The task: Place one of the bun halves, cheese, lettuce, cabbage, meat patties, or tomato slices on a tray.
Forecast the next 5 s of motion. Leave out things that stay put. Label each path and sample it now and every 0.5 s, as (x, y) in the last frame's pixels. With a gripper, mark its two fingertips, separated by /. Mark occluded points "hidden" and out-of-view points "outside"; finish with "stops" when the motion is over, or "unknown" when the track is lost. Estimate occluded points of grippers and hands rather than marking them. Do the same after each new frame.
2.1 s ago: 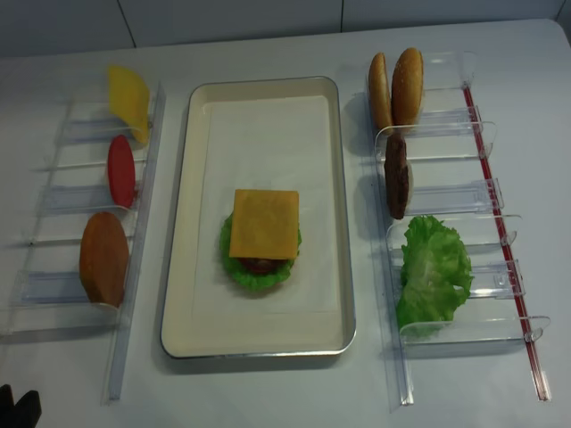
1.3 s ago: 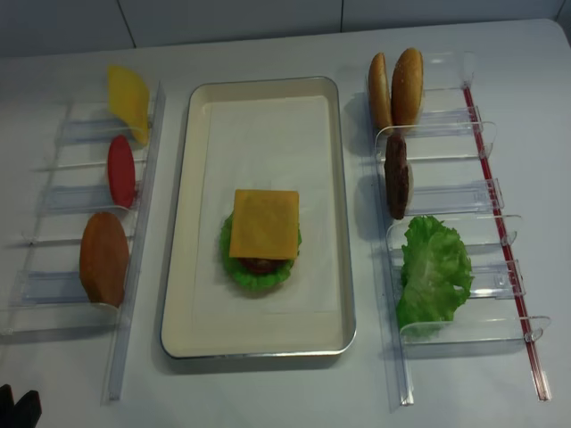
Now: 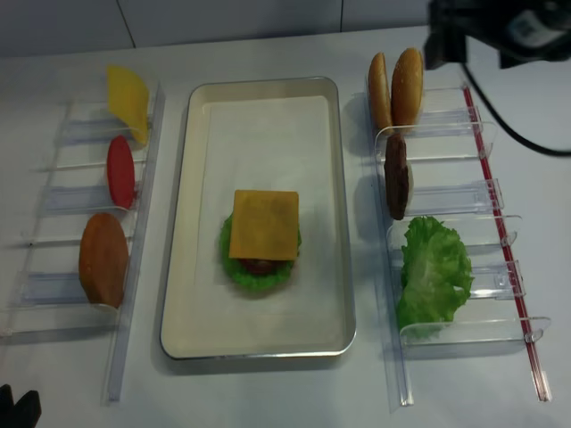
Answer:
sesame bun top: (381, 94) (381, 94) (381, 94) (381, 94) (381, 94) (381, 94) (381, 94) (382, 94) (382, 93) (382, 79) (358, 46)
right gripper: (431, 69)/(502, 68) (390, 70)/(457, 68) (349, 72)/(411, 69) (343, 79)/(398, 76) (348, 88)/(396, 85) (354, 94)/(395, 91) (365, 96)/(394, 94) (369, 97)/(392, 95) (370, 92)/(392, 89) (371, 77)/(392, 72) (350, 40)/(370, 37)

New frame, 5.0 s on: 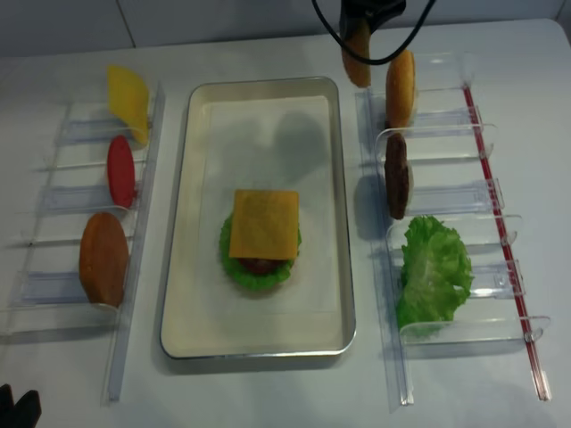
sesame bun top: (356, 43) (292, 44) (255, 93) (238, 166) (246, 193) (259, 187) (258, 203) (251, 190) (256, 207) (258, 210) (259, 211)
right gripper: (348, 37)/(368, 34) (285, 40)/(300, 43) (252, 87)/(266, 94) (240, 156)/(252, 167) (250, 181)/(261, 194) (260, 175)/(270, 189) (259, 186)/(270, 200) (252, 171)/(263, 186) (257, 188)/(268, 202) (258, 191)/(269, 205) (259, 192)/(270, 206)

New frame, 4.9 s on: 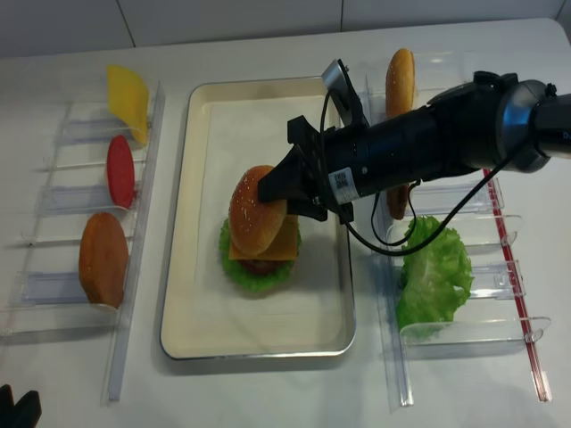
sesame bun top: (258, 210) (261, 213) (264, 217) (264, 219) (261, 220) (259, 221) stops
right gripper: (259, 192)/(269, 206) (261, 195)/(273, 211) (264, 202)/(280, 219) (268, 209)/(289, 224) (266, 207)/(291, 222) (264, 205)/(292, 219) (269, 195)/(301, 208) (290, 167)/(323, 180) (348, 172)/(367, 190) (433, 204)/(427, 230) (518, 235)/(488, 270)

